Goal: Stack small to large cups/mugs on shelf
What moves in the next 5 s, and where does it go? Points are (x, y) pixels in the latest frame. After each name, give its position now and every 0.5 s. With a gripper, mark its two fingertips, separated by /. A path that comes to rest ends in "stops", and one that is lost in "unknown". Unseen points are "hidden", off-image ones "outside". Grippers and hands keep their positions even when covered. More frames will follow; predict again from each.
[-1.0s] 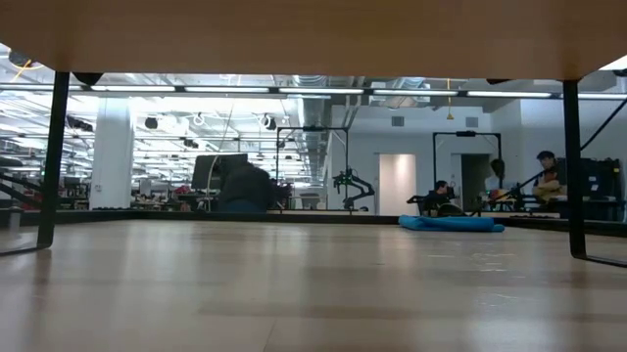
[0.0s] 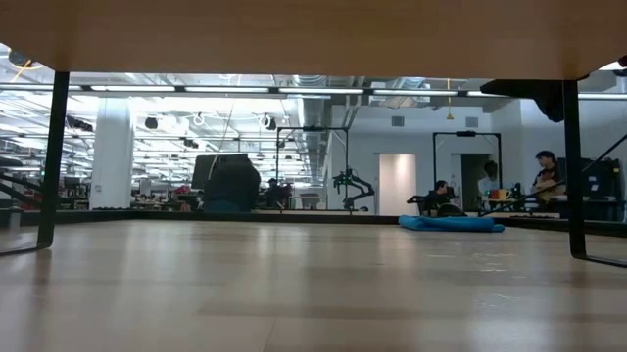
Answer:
left gripper: (147, 22)/(132, 16) (152, 27)/(137, 22) (149, 33)/(135, 26) (135, 43)/(122, 35) (152, 85)/(151, 73) (163, 95)/(162, 83) (170, 92)/(167, 79) (173, 94)/(172, 82) stops
right gripper: (480, 89)/(484, 70) (469, 95)/(465, 80) (458, 103)/(457, 86) (447, 100)/(447, 84) (447, 100)/(448, 83) (451, 101)/(456, 83) (452, 99)/(458, 82) (454, 94)/(454, 87) (458, 91)/(458, 86) (472, 91)/(472, 87) (477, 99)/(486, 81)

